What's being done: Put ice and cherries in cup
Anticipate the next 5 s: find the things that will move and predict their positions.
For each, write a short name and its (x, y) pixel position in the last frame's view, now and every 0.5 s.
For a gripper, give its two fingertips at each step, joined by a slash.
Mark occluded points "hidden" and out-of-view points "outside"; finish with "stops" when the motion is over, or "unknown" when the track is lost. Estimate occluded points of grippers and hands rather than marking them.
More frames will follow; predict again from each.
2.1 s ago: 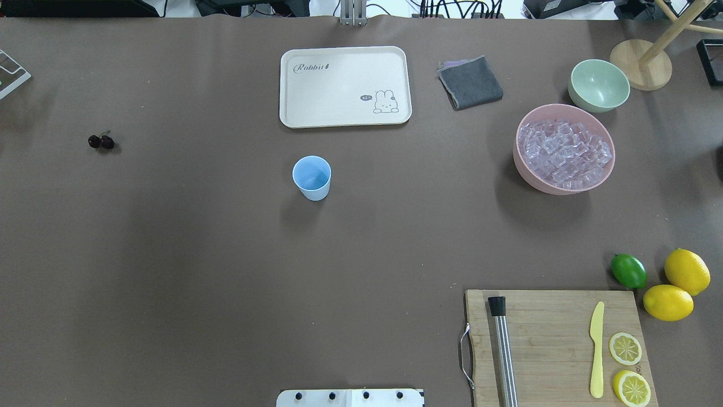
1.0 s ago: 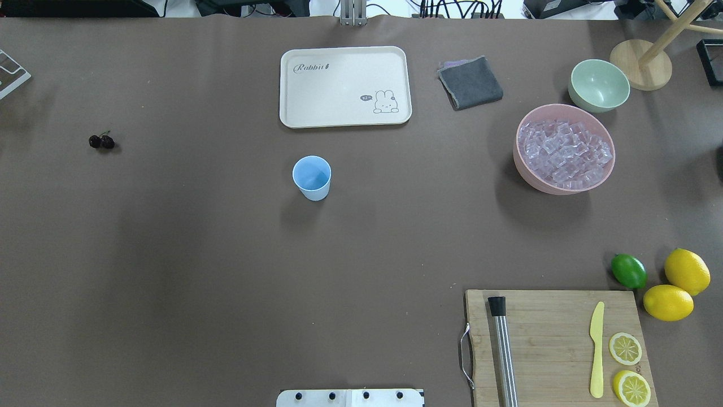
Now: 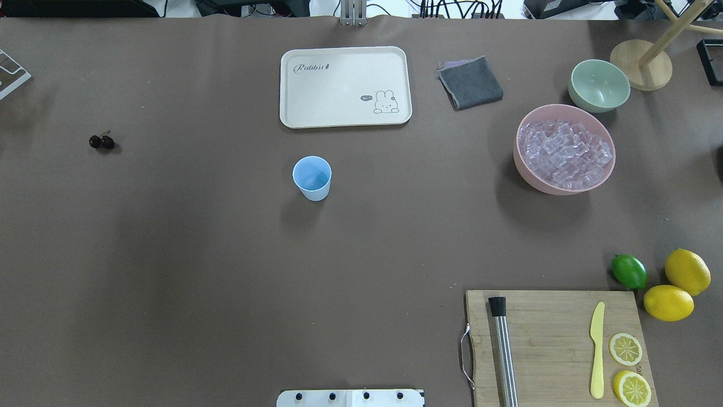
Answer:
clear ice cube: (550, 155) (550, 155) (550, 155) (550, 155) (550, 155) (550, 155) (550, 155) (550, 153) (555, 145) (540, 127) (469, 125)
robot's right gripper: outside (607, 107)/(649, 102) (561, 119)/(597, 110) (547, 129)/(581, 119) (543, 148)/(577, 136) (540, 156)/(573, 142) (543, 156)/(568, 146) (546, 154)/(564, 147) (553, 144)/(562, 141) (550, 133)/(560, 130) (474, 115)/(485, 114)

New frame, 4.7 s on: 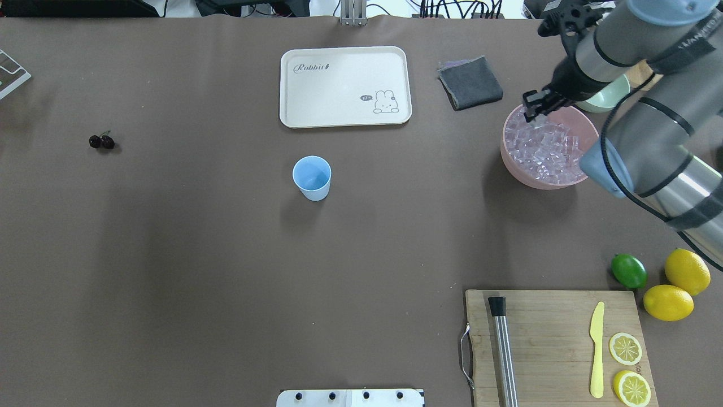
clear ice cube: (530, 118) (424, 131) hidden hidden hidden (314, 185) stops
robot's right gripper: (528, 120)/(538, 117) (423, 124)/(434, 123) (337, 149)/(349, 149) (312, 157)/(323, 157) (306, 164)/(318, 163) (308, 157)/(341, 154) (444, 138)/(486, 130) (533, 152)/(568, 135) (536, 155)/(567, 138) (532, 158)/(559, 142) (530, 161)/(553, 147)

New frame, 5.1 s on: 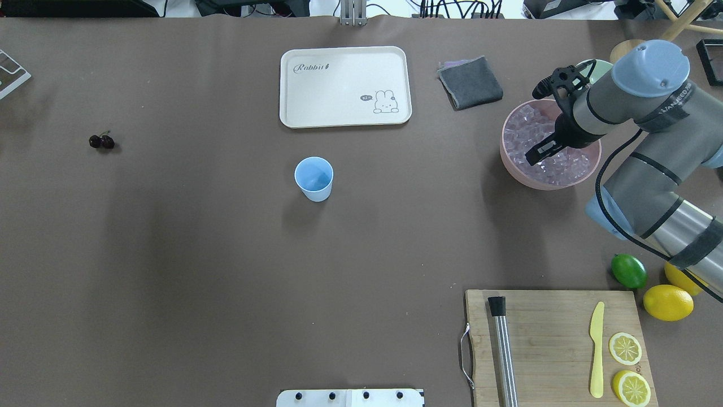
clear ice cube: (530, 159) (529, 159) (526, 156) (519, 140) (418, 134) (342, 142) hidden hidden hidden hidden (321, 180)
robot's right gripper: (529, 162)/(552, 148) (527, 161)/(542, 154) (525, 158)/(537, 152) (518, 142)/(530, 137) (414, 131)/(428, 129) (318, 137)/(334, 137) (306, 154)/(322, 154) (303, 167)/(318, 166) (300, 170)/(322, 169) (332, 136)/(374, 134) (488, 109)/(524, 100)

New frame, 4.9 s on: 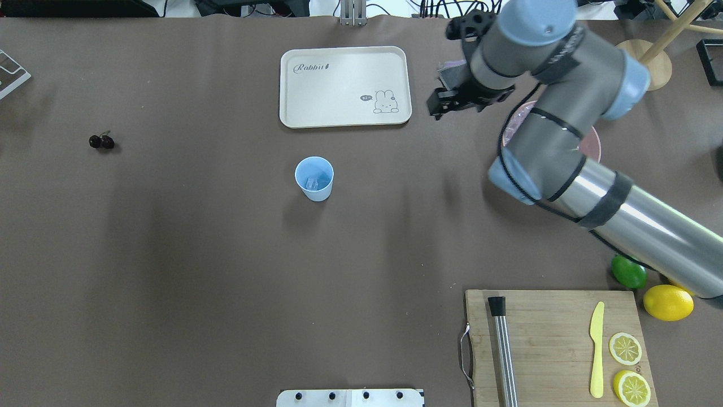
robot's right gripper: (438, 115)/(476, 107) (563, 113)/(596, 101) (533, 120)/(567, 108) (523, 126)/(556, 113) (516, 124)/(548, 112) (513, 124)/(544, 112) (512, 127)/(543, 115) (512, 129)/(541, 116) (514, 127)/(532, 119) (518, 124)/(526, 121) (518, 123)/(526, 120)

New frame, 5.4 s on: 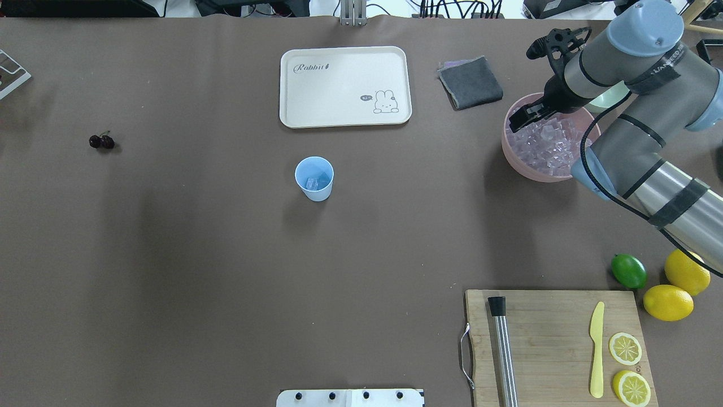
clear ice cube: (542, 138) (542, 138) (542, 138) hidden hidden hidden (543, 139) (544, 139) (539, 129) (497, 118) (416, 123)
robot's left gripper: outside outside outside outside/(2, 81) outside/(3, 81) outside/(6, 85) outside/(6, 86) outside/(6, 86) outside/(6, 85) outside/(16, 86) (5, 69)/(37, 87)
robot's right gripper: (513, 128)/(539, 117) (513, 136)/(546, 121) (521, 140)/(554, 125) (529, 146)/(562, 131) (532, 146)/(559, 134) (535, 143)/(557, 133) (539, 141)/(555, 135) (542, 140)/(550, 136) (541, 131)/(549, 128) (498, 116)/(507, 114) (399, 124)/(409, 123)

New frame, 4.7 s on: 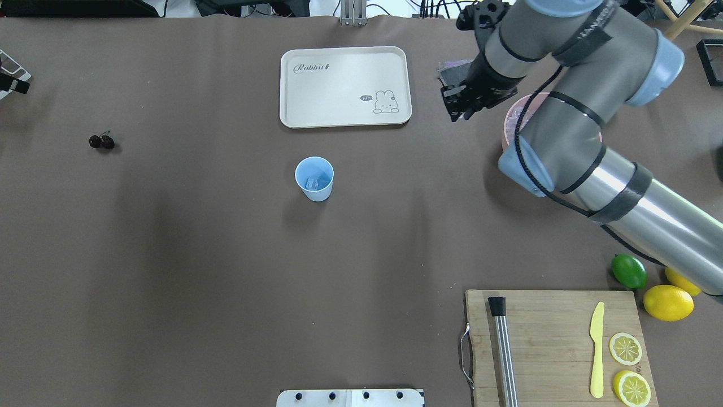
clear ice cube: (460, 116) (383, 128) (342, 143) hidden hidden hidden hidden (315, 181) stops
robot's left gripper: outside/(25, 88) (15, 70)/(47, 89) (40, 77)/(71, 97) (42, 80)/(73, 101) (43, 81)/(72, 102) (43, 81)/(73, 102) (56, 82)/(85, 103) (90, 105)/(118, 126) (82, 118)/(111, 138) stops
robot's right gripper: (454, 118)/(464, 116) (373, 129)/(384, 128) (330, 141)/(341, 140) (315, 157)/(326, 156) (309, 170)/(319, 168) (307, 169)/(320, 167) (298, 169)/(335, 164) (394, 136)/(436, 129) (542, 115)/(582, 105) (649, 143)/(687, 128) (695, 173)/outside

